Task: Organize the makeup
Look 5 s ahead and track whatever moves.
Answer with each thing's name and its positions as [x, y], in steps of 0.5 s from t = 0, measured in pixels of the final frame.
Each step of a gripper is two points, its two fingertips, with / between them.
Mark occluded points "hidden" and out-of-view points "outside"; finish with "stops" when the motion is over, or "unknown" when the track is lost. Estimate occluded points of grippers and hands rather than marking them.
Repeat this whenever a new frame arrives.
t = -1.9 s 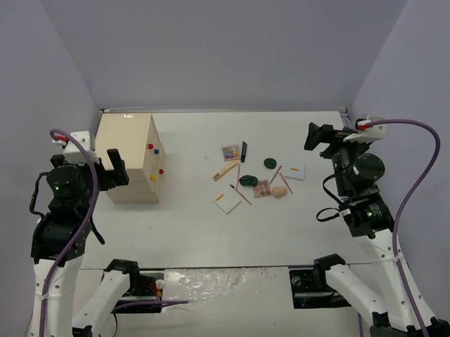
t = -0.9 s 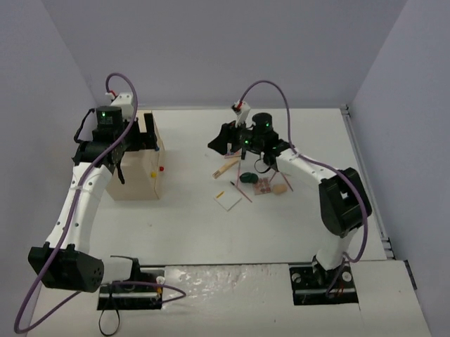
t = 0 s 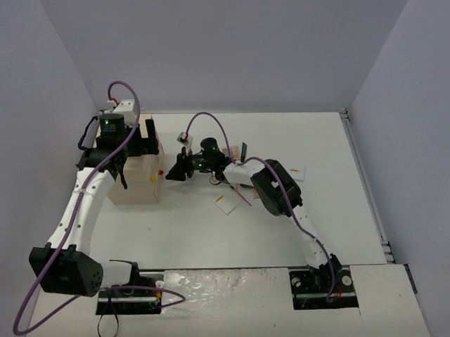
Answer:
wide drawer with red knob: [144, 173] [144, 173] [144, 173] [144, 173] [151, 173] [164, 171] [169, 172] [173, 173] stops
robot's left gripper: [133, 143]/[158, 142] [135, 142]/[160, 141] [137, 142]/[161, 141] [139, 142]/[163, 141] [145, 141]/[168, 141] [147, 141]/[170, 141] [147, 141]/[170, 141] [147, 141]/[170, 141] [148, 141]/[171, 141] [146, 142]/[170, 142] [124, 143]/[152, 144]
robot's right gripper: [168, 176]/[170, 172] [164, 176]/[166, 173] [160, 175]/[162, 172] [160, 174]/[161, 173] [167, 174]/[168, 173] [180, 172]/[181, 171] [186, 173]/[187, 172] [191, 174]/[192, 173] [193, 173]/[194, 172] [201, 163]/[213, 152] [214, 201]/[230, 187]

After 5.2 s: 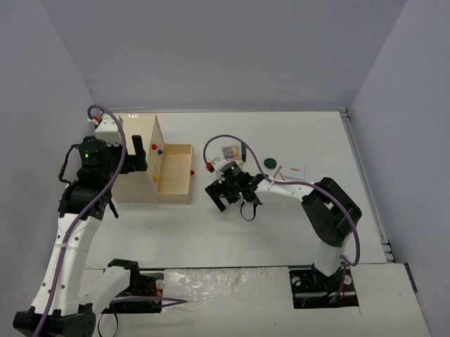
white square pad with yellow mark: [227, 201] [227, 201] [227, 201] [209, 189] [180, 170] [178, 177] [178, 183] stops
pale blue pad with yellow mark: [295, 171] [295, 171] [295, 171] [295, 171] [295, 171] [295, 171] [295, 171] [295, 171] [295, 171] [298, 170] [248, 158]
robot's right gripper: [219, 203]/[236, 189] [218, 206]/[234, 192] [216, 210]/[232, 197] [215, 206]/[228, 195] [172, 171]/[179, 154] [174, 188]/[178, 172] [183, 174]/[194, 154] [273, 155]/[296, 155] [285, 167]/[307, 171] [290, 169]/[306, 173] [271, 157]/[287, 156]

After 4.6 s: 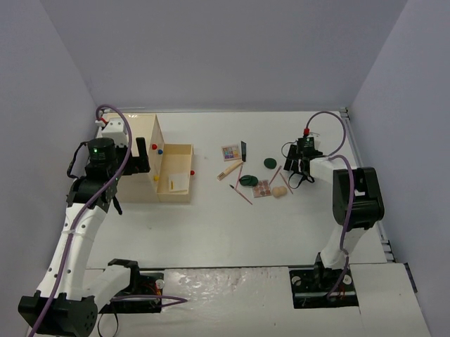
pale blue pad with yellow mark: [299, 170] [235, 155] [193, 152] [177, 165] [179, 165] stops
multicolored eyeshadow palette: [231, 152] [231, 152] [231, 152] [231, 152] [231, 152] [231, 152] [231, 152] [231, 153] [229, 154] [198, 153] [178, 163]
robot's right gripper: [291, 169]/[305, 173] [256, 151]/[272, 147] [181, 161]/[189, 147] [169, 172]/[172, 157] [172, 174]/[177, 156] [195, 143]/[212, 128] [218, 149]/[237, 144] [221, 153]/[241, 150] [225, 153]/[238, 151] [197, 153]/[209, 143] [173, 163]/[180, 150]

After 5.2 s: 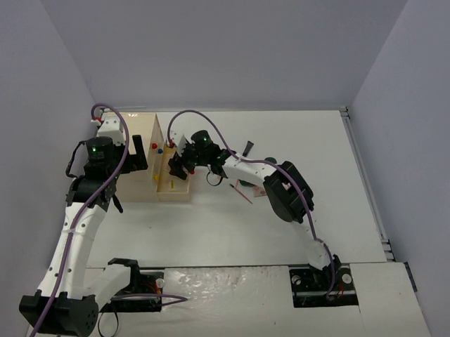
multicolored eyeshadow palette: [175, 168] [174, 177] stops
pink-brown eyeshadow palette: [262, 189] [262, 189] [262, 189] [262, 189] [260, 189] [258, 189] [253, 192] [251, 195] [249, 196] [249, 197] [245, 187]
robot's right gripper: [171, 172]/[177, 159] [177, 176]/[187, 157] [239, 164]/[262, 160] [254, 189]/[277, 188] [250, 186]/[272, 184] [250, 183]/[271, 181] [246, 186]/[264, 183] [240, 191]/[260, 187] [240, 194]/[261, 190] [243, 193]/[258, 190] [241, 186]/[256, 182]

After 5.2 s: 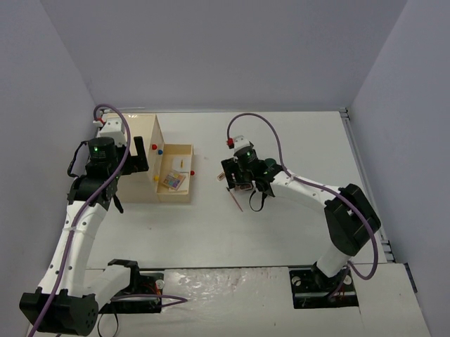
wide drawer with red knob: [175, 173] [175, 173] [175, 173] [175, 173] [175, 173] [168, 172] [155, 173] [148, 173] stops
pink-brown eyeshadow palette: [243, 183] [204, 175] [177, 172] [174, 177] [174, 178] [169, 177] hidden hidden hidden hidden hidden
robot's left gripper: [117, 158]/[145, 156] [116, 158]/[143, 155] [116, 158]/[143, 155] [117, 157]/[144, 154] [122, 151]/[148, 149] [128, 145]/[153, 144] [134, 142]/[158, 141] [135, 142]/[160, 141] [134, 143]/[159, 142] [128, 148]/[154, 147] [126, 149]/[152, 146]
robot's right gripper: [231, 179]/[246, 173] [183, 158]/[191, 145] [165, 172]/[170, 156] [182, 163]/[194, 145] [206, 158]/[224, 147] [189, 170]/[205, 159] [171, 169]/[184, 158] [161, 172]/[173, 161] [167, 175]/[178, 163] [167, 163]/[172, 149] [162, 178]/[164, 170]

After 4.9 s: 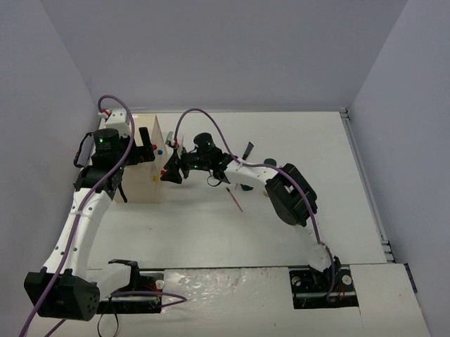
robot's right gripper: [163, 177]/[165, 169] [155, 177]/[157, 169] [154, 179]/[156, 172] [155, 179]/[156, 172] [158, 193]/[160, 186] [159, 186]/[160, 180] [160, 184]/[160, 177] [155, 182]/[156, 175] [155, 182]/[155, 176] [155, 182]/[155, 179] [160, 181]/[161, 178]

